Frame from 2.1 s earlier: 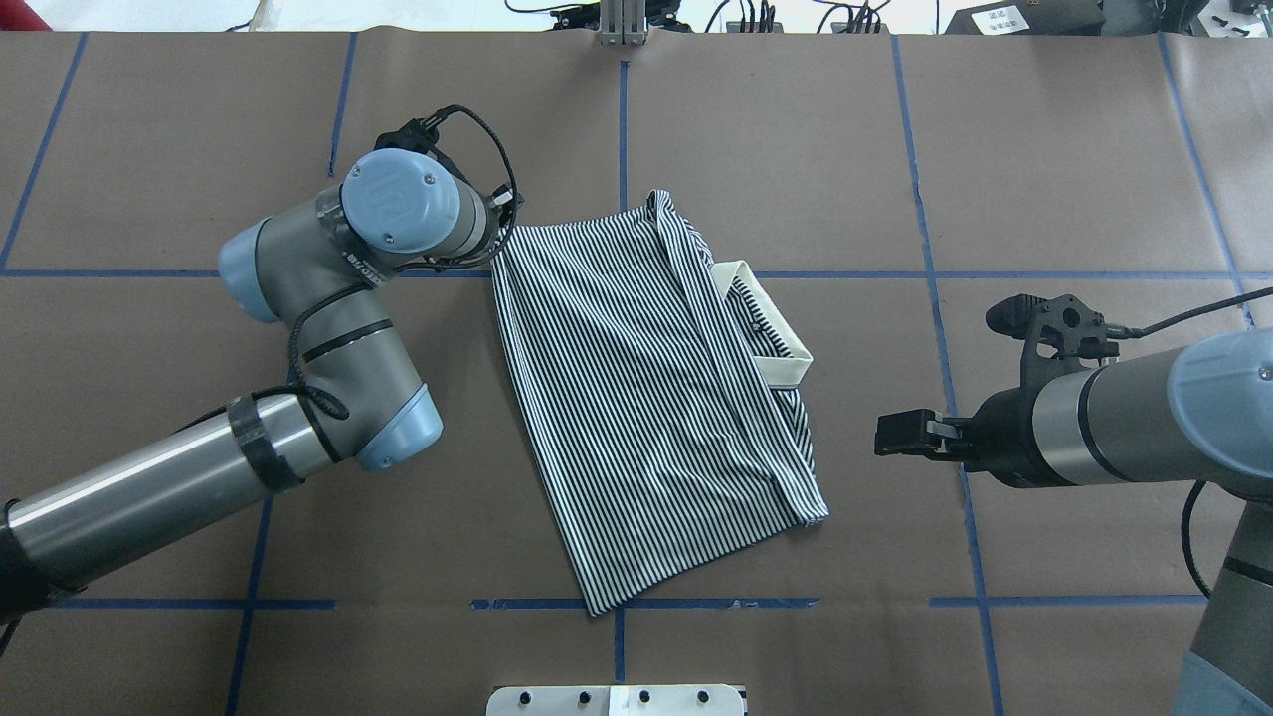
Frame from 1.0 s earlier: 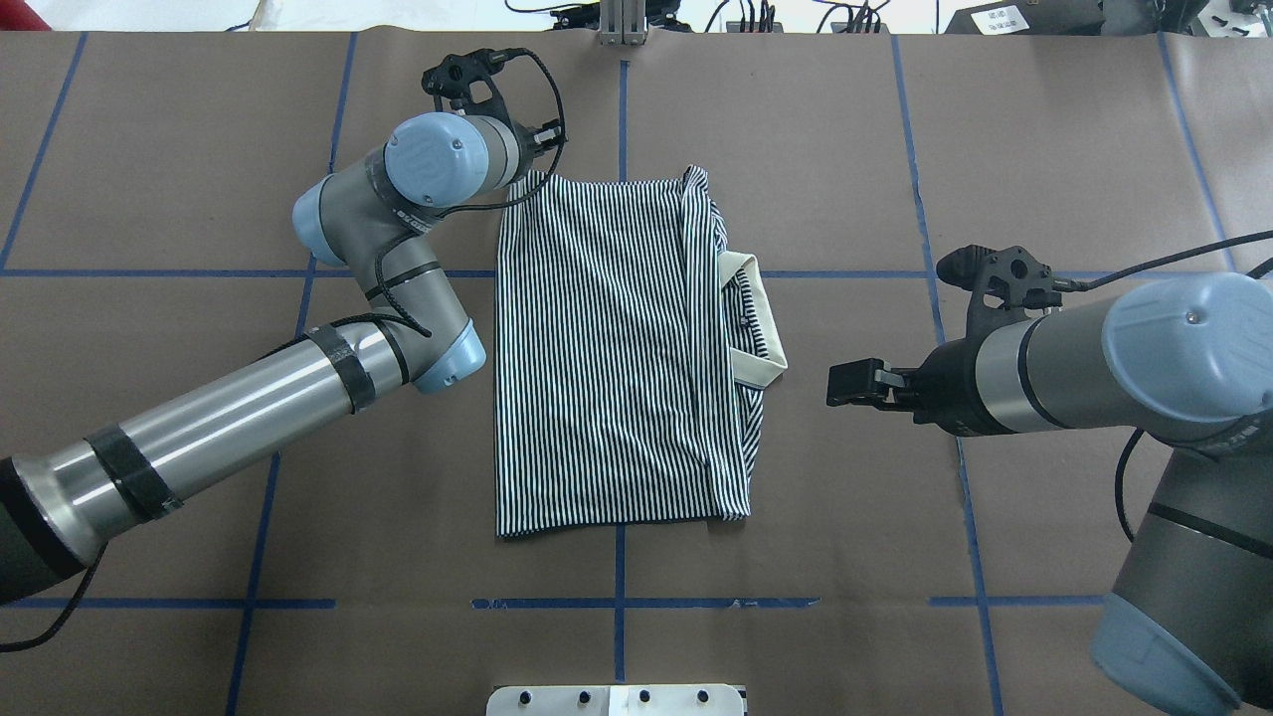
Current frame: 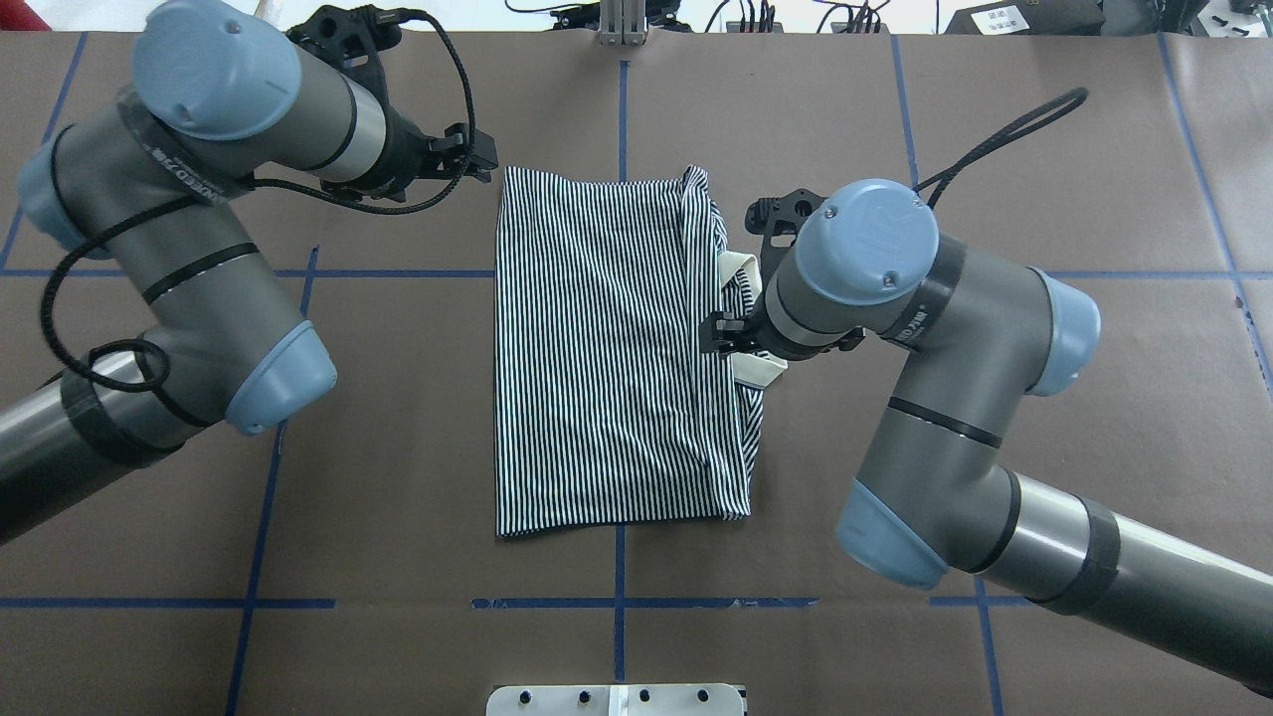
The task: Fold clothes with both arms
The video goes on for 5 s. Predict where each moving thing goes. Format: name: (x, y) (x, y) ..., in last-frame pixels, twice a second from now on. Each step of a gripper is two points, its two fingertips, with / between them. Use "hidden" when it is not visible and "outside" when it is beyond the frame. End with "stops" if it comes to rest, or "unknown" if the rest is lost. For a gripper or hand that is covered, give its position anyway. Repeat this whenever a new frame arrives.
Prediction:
striped shirt: (625, 352) (625, 352) (625, 352) (625, 352) (625, 352) (626, 354) (628, 355) (629, 356) (629, 356) (629, 356) (657, 355)
robot's left gripper: (405, 193)/(483, 176) (382, 216)/(465, 200) (382, 219)/(465, 203) (386, 225)/(469, 209) (390, 230)/(473, 214) (398, 230)/(480, 215) stops
robot's right gripper: (723, 353)/(802, 351) (697, 417)/(774, 403) (701, 472)/(774, 451) (713, 484)/(784, 460) (723, 478)/(795, 454) (759, 476)/(831, 453) (805, 448)/(880, 425) (723, 385)/(797, 360) (709, 394)/(778, 368) (720, 404)/(787, 377) (753, 395)/(820, 368)

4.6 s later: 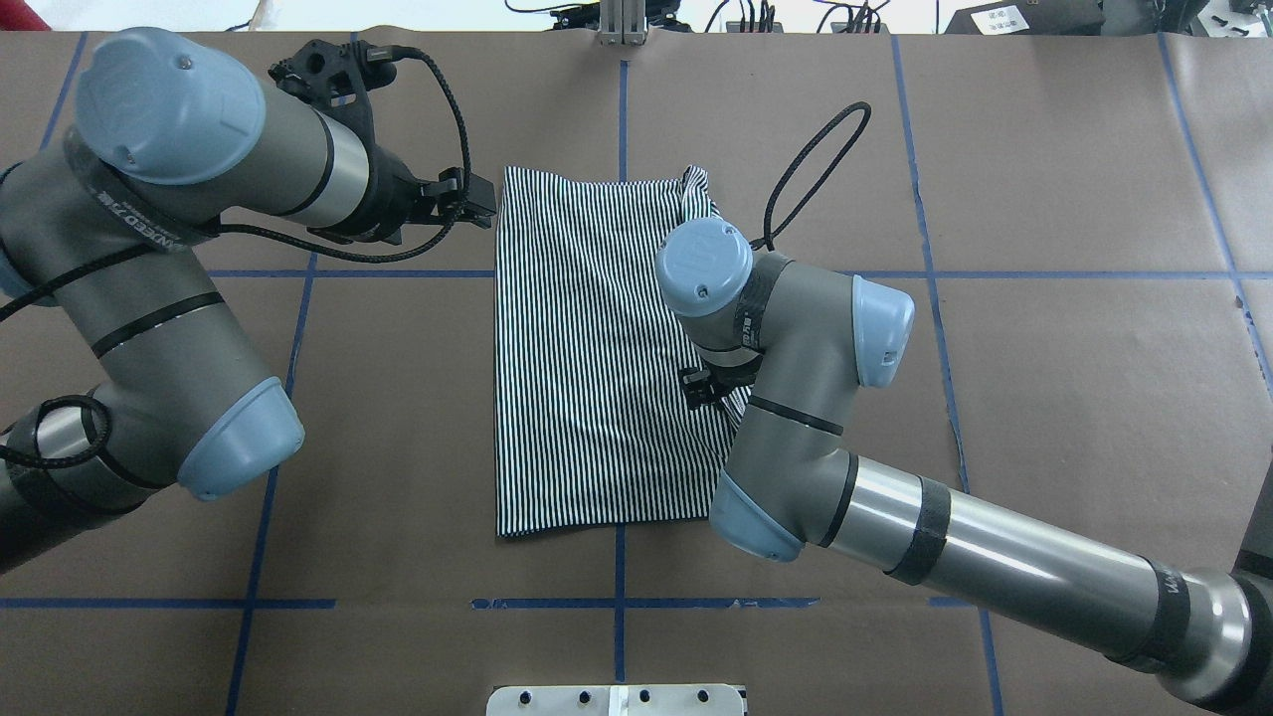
striped shirt: (629, 356) (664, 355) (699, 354) (722, 354) stops
robot's left gripper: (402, 233)/(484, 219) (405, 231)/(487, 216) (407, 230)/(490, 215) (408, 230)/(491, 215) (409, 230)/(491, 215) (409, 230)/(491, 215) (412, 232)/(495, 215) (415, 235)/(498, 218) (418, 237)/(500, 219) (435, 246)/(518, 225) (450, 269)/(532, 245)
robot's right gripper: (723, 403)/(790, 376) (765, 390)/(832, 364) (845, 358)/(911, 328) (898, 299)/(962, 264) (846, 230)/(909, 195) (742, 260)/(801, 220) (746, 275)/(802, 234) (762, 281)/(816, 238) (778, 277)/(831, 233) (858, 221)/(910, 175) (834, 171)/(889, 126)

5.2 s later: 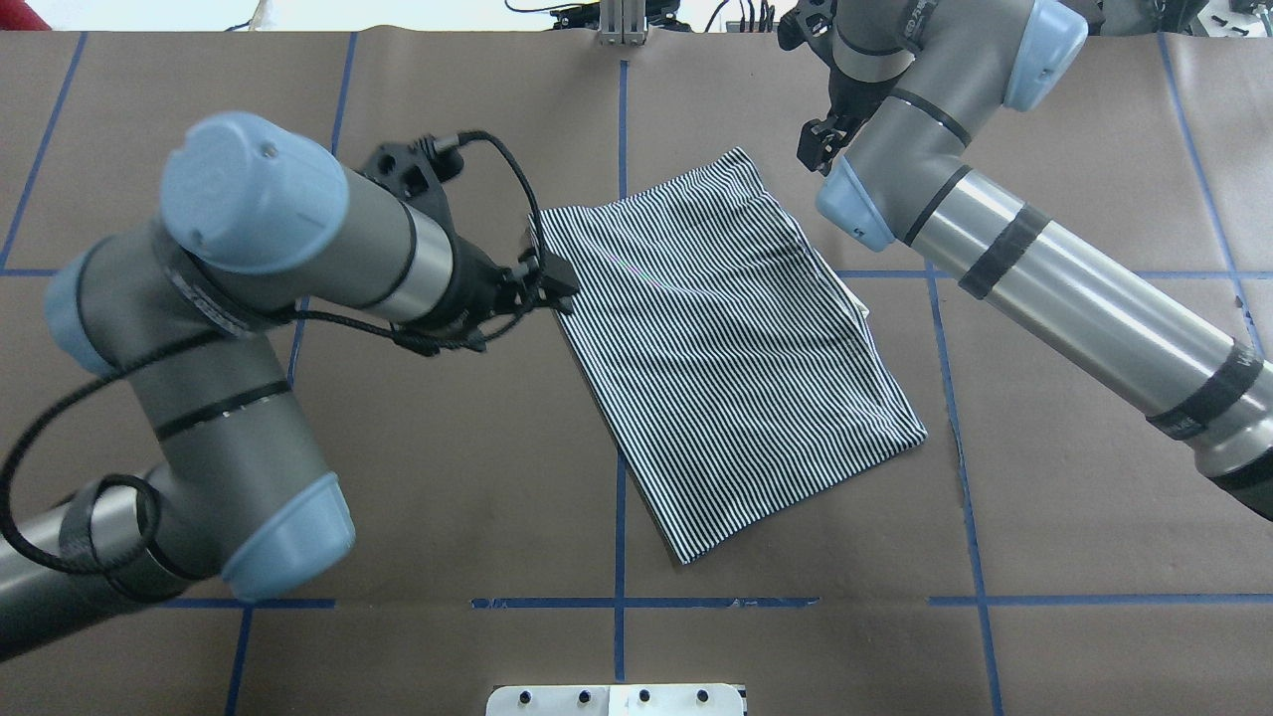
striped shirt: (724, 350) (724, 350) (724, 350) (724, 350) (724, 350) (724, 350) (724, 350) (724, 350) (721, 350) (706, 353) (691, 359)
robot's left gripper: (483, 333)/(563, 302) (583, 464)/(654, 426) (626, 479)/(694, 443) (639, 527)/(708, 494) (646, 541)/(714, 508) (650, 541)/(711, 511) (662, 538)/(706, 516) (678, 531)/(694, 524) (681, 526)/(682, 525) (632, 516)/(633, 516) (596, 511)/(598, 510)
robot's right gripper: (826, 170)/(882, 127) (842, 174)/(903, 134) (847, 171)/(909, 133) (852, 166)/(915, 129) (855, 166)/(918, 129) (857, 166)/(921, 130) (861, 166)/(925, 130) (862, 166)/(926, 130) (862, 167)/(926, 130) (859, 170)/(922, 134) (838, 182)/(907, 159)

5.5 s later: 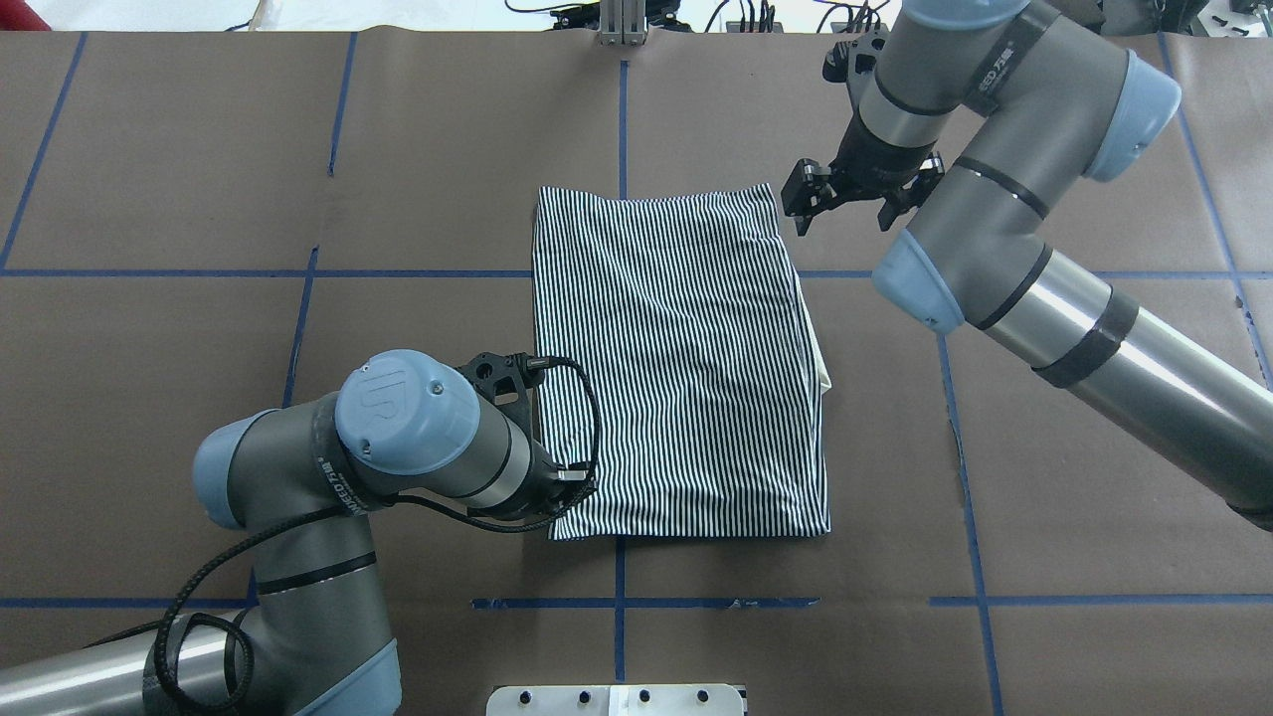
robot's left gripper: (562, 507)/(563, 507) (532, 491)/(533, 491) stops
robot's right gripper: (803, 229)/(878, 223) (743, 309)/(821, 327) (699, 394)/(768, 436) (696, 443)/(761, 488) (713, 465)/(778, 507) (719, 473)/(784, 514) (715, 474)/(779, 515) (712, 476)/(773, 514) (714, 477)/(768, 512) (720, 480)/(756, 502) (723, 477)/(743, 490)

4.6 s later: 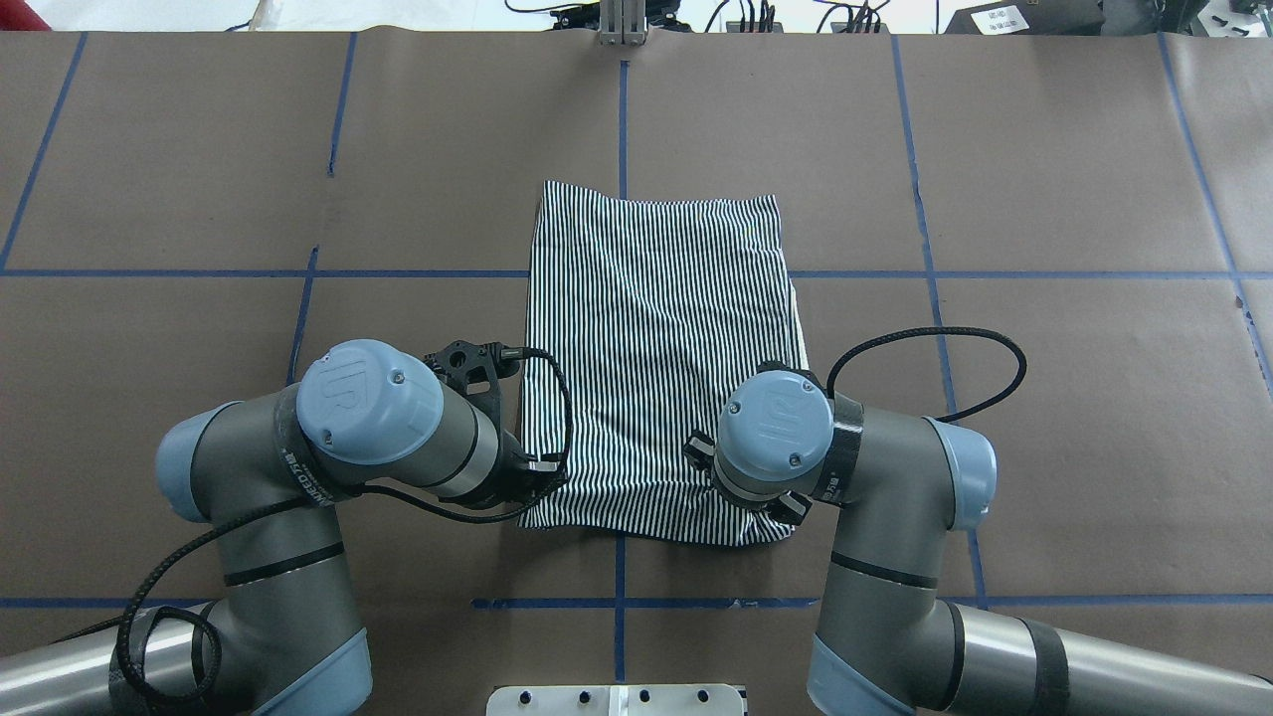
striped shirt: (662, 366) (660, 365) (658, 367) (648, 382) (633, 432) (631, 417) (634, 375) (634, 360) (634, 349) stops
robot's left gripper: (533, 495)/(534, 495) (533, 495)/(534, 495) (536, 496)/(537, 496) (540, 522)/(542, 522) (528, 585)/(529, 585) (520, 534)/(521, 534) (520, 434)/(522, 434) (514, 387)/(516, 387) (466, 200)/(484, 190) (401, 198)/(465, 170) (339, 229)/(412, 205)
robot's right gripper: (721, 479)/(756, 501) (724, 477)/(738, 487) (723, 478)/(726, 480) (707, 484)/(710, 486) (700, 527)/(704, 529) (701, 479)/(704, 481) (693, 400)/(696, 401) (688, 355)/(691, 356) (694, 220)/(724, 237) (704, 174)/(768, 203) (706, 189)/(782, 205)

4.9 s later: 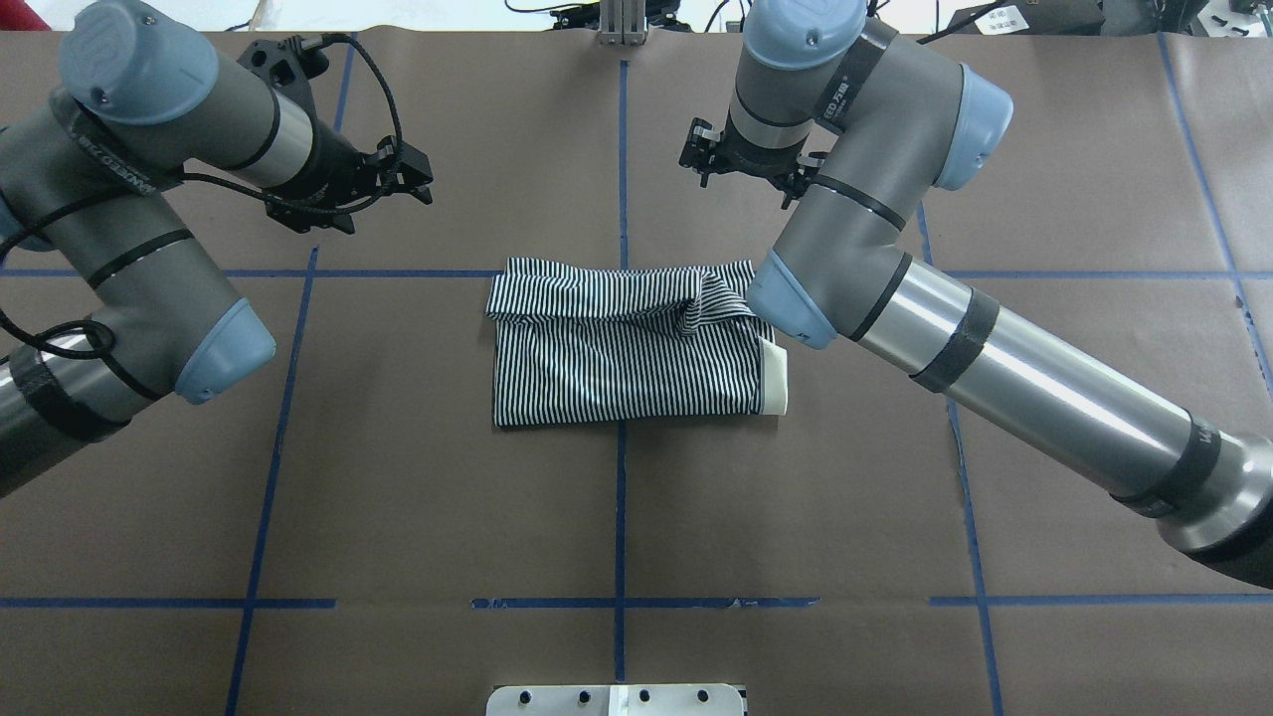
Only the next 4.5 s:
robot's left gripper: (353, 225)/(424, 199) (306, 233)/(383, 214) (283, 229)/(361, 212) (277, 227)/(355, 209) (276, 227)/(354, 208) (273, 222)/(351, 202) (247, 197)/(327, 180) (89, 103)/(181, 109) (219, 163)/(303, 158) (435, 263)/(504, 242)
robot's right gripper: (707, 182)/(780, 202) (636, 276)/(713, 281) (562, 338)/(635, 335) (563, 342)/(632, 333) (579, 307)/(647, 296) (622, 222)/(688, 208) (653, 165)/(719, 150) (804, 109)/(878, 87) (973, 85)/(1047, 62) (1113, 70)/(1185, 48)

